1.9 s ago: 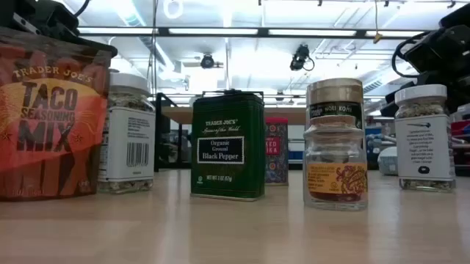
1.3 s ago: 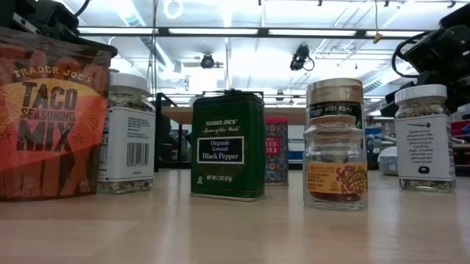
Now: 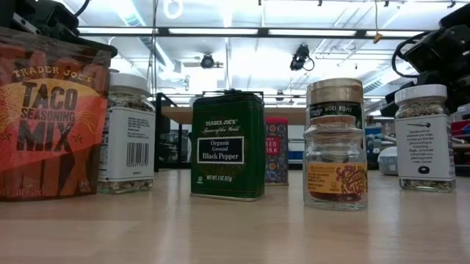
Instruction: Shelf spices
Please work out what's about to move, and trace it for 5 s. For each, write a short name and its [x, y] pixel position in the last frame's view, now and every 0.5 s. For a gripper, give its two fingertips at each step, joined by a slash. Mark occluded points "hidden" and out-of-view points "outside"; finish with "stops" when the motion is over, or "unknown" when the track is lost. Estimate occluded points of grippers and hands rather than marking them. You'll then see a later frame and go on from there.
robot's left gripper: [116, 52]/[115, 51] [116, 52]/[115, 51] [116, 52]/[115, 51] [116, 52]/[115, 51] [116, 52]/[115, 51] [116, 52]/[115, 51] [116, 52]/[115, 51] [116, 52]/[115, 51] [116, 52]/[115, 51] [118, 46]/[118, 46] [117, 17]/[116, 16]

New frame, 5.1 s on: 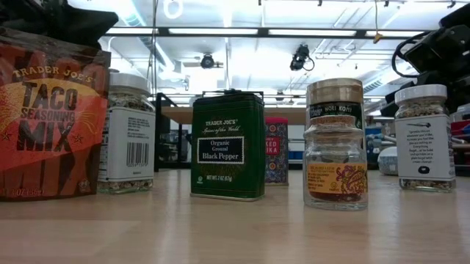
red patterned smoked paprika tin: [265, 151] [265, 151] [265, 151] [265, 151] [265, 151] [265, 151] [265, 151] [265, 151] [264, 149] [259, 134] [247, 89]
robot's left gripper: [117, 17]/[116, 16] [114, 17]/[113, 16] [128, 40]/[123, 32] [143, 62]/[137, 51] [164, 76]/[159, 67] [193, 103]/[186, 90] [233, 103]/[232, 85] [253, 131]/[257, 121] [255, 135]/[259, 130] [250, 120]/[252, 114] [245, 74]/[246, 68]
robot's right gripper: [383, 115]/[382, 115] [382, 115]/[382, 115] [383, 115]/[382, 115] [383, 115]/[382, 115] [382, 115]/[382, 115] [382, 114]/[381, 114] [382, 113]/[381, 113] [381, 111]/[380, 112] [381, 110]/[380, 110] [380, 109]/[379, 109] [379, 106]/[378, 107]

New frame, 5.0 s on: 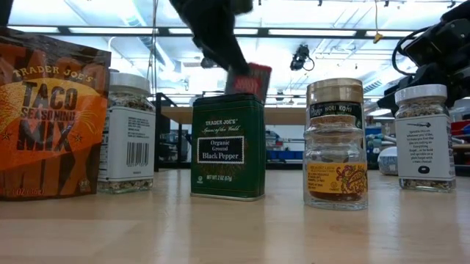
red patterned smoked paprika tin: [247, 89] [205, 52] [199, 76] [200, 86] [201, 87] [203, 91] [205, 94] stops
robot's left gripper: [245, 74]/[246, 68] [203, 45]/[203, 40] [197, 69]/[199, 64] [199, 81]/[201, 75] [199, 81]/[201, 75] [203, 91]/[206, 86] [203, 92]/[206, 86] [199, 89]/[203, 81] [184, 67]/[186, 54] [185, 63]/[187, 47] [194, 77]/[198, 67]
robot's right gripper: [379, 106]/[378, 107] [378, 102]/[377, 103] [377, 101]/[376, 101] [377, 100]/[376, 101] [377, 100]/[376, 101] [376, 99]/[376, 100] [376, 99]/[376, 99] [376, 99]/[376, 99] [376, 98]/[375, 99] [376, 97]/[375, 97] [374, 93]/[374, 94]

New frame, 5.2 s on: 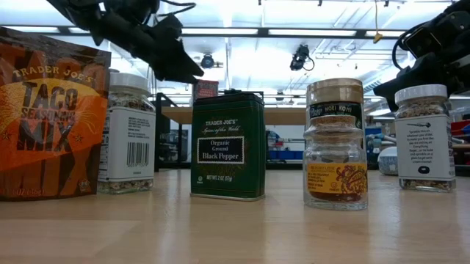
robot's left gripper: [199, 82]/[205, 75] [195, 84]/[204, 82] [192, 85]/[203, 83] [196, 81]/[205, 78] [195, 86]/[205, 82] [184, 67]/[191, 53] [183, 52]/[184, 26] [212, 36]/[211, 4] [221, 19]/outside [233, 64]/[202, 45] [239, 118]/[206, 113]

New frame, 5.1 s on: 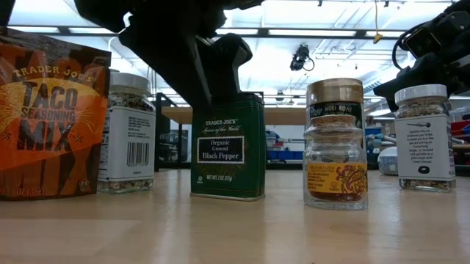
green black pepper tin: [228, 147] [229, 146] [228, 119] [219, 76] [201, 75] [198, 81] [200, 82] [203, 89] stops
robot's left gripper: [240, 117]/[209, 112] [239, 116]/[226, 115] [243, 93]/[233, 90] [215, 51]/[212, 47] [201, 64]/[200, 63] [199, 71]/[198, 70] [200, 71]/[198, 71] [204, 80]/[203, 79] [207, 79]/[206, 79] [206, 80]/[205, 80] [206, 74]/[205, 74]

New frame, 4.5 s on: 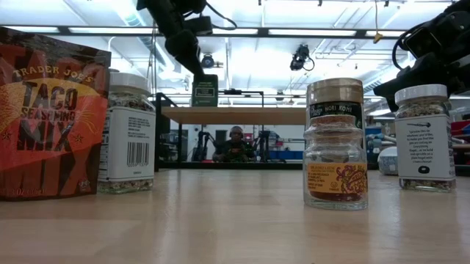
robot's left gripper: [206, 80]/[205, 80] [206, 74]/[205, 74] [205, 43]/[203, 38] [160, 20]/[155, 6] [124, 49]/[113, 35] [115, 99]/[104, 90] [120, 95]/[111, 86] stops
robot's right gripper: [374, 93]/[374, 94] [374, 93]/[374, 94] [374, 93]/[374, 94] [374, 93]/[374, 94] [374, 93]/[374, 94] [374, 93]/[374, 94] [371, 79]/[370, 80] [365, 73]/[365, 73] [344, 54]/[344, 54] [333, 75]/[334, 76] [319, 52]/[324, 68]

